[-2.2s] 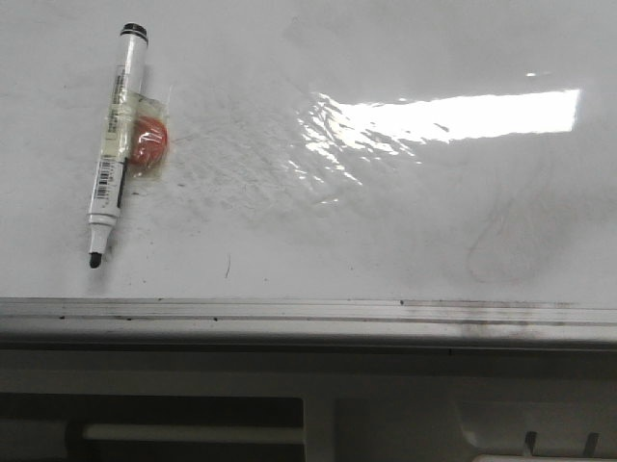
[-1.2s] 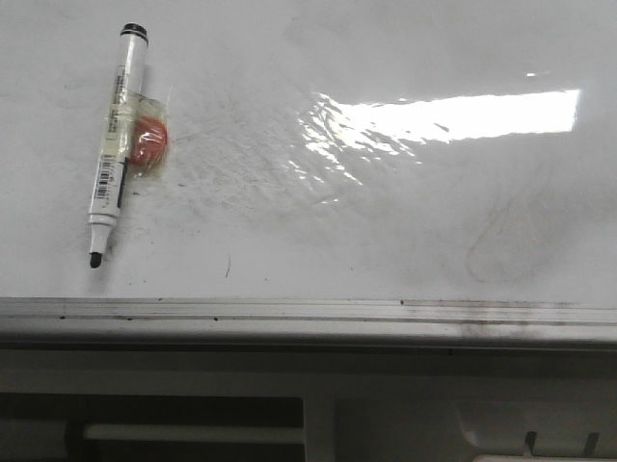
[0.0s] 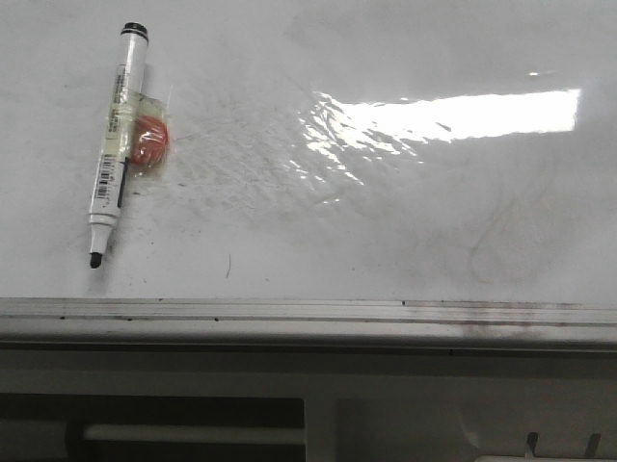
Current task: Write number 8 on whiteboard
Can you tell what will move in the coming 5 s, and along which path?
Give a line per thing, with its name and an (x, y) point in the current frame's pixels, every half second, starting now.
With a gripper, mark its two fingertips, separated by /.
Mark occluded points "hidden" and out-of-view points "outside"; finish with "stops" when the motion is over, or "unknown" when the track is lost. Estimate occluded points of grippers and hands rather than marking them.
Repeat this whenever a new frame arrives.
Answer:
white marker with taped red magnet: (117, 144) (117, 144) (116, 142) (128, 97) (143, 42) (171, 26) (194, 34) hidden (446, 3) (456, 11) (475, 19)
black robot gripper: outside (78, 164)/(23, 192) (111, 215)/(79, 223) (139, 186)/(108, 193) (164, 132)/(127, 145) (169, 94)/(128, 111) (165, 77)/(121, 96) outside outside outside outside

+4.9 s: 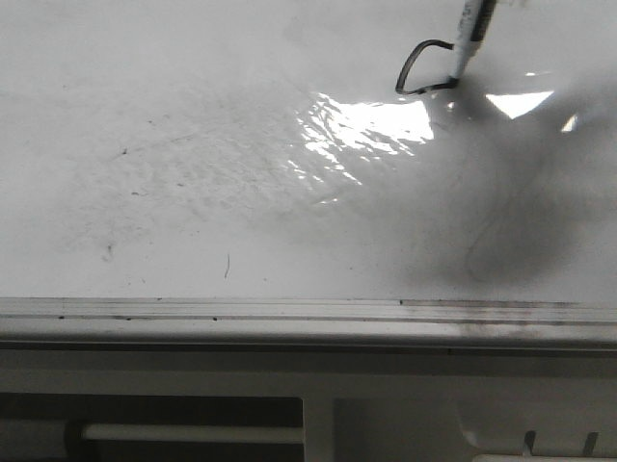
white marker with taped red magnet: (474, 19) (478, 17) (471, 14) (430, 14) (312, 22) (191, 29) (185, 29) (166, 70) (159, 101) (192, 101) (201, 100)
black robot gripper: outside outside outside outside (155, 62)/(109, 72) (294, 91)/(230, 102) (290, 96)/(227, 106) (237, 217)/(186, 218) (213, 199)/(182, 209) (241, 185)/(213, 199) (252, 181)/(219, 196)

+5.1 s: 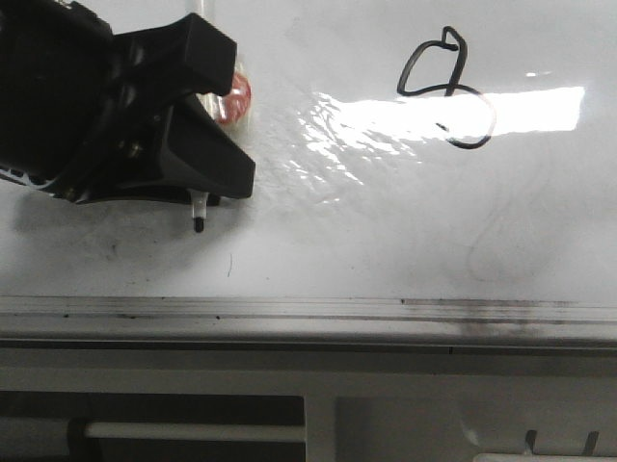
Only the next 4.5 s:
white marker with taped red magnet: (201, 100) (207, 113) (214, 126) (221, 140) (223, 140) (226, 140) (228, 140) (221, 140) stops

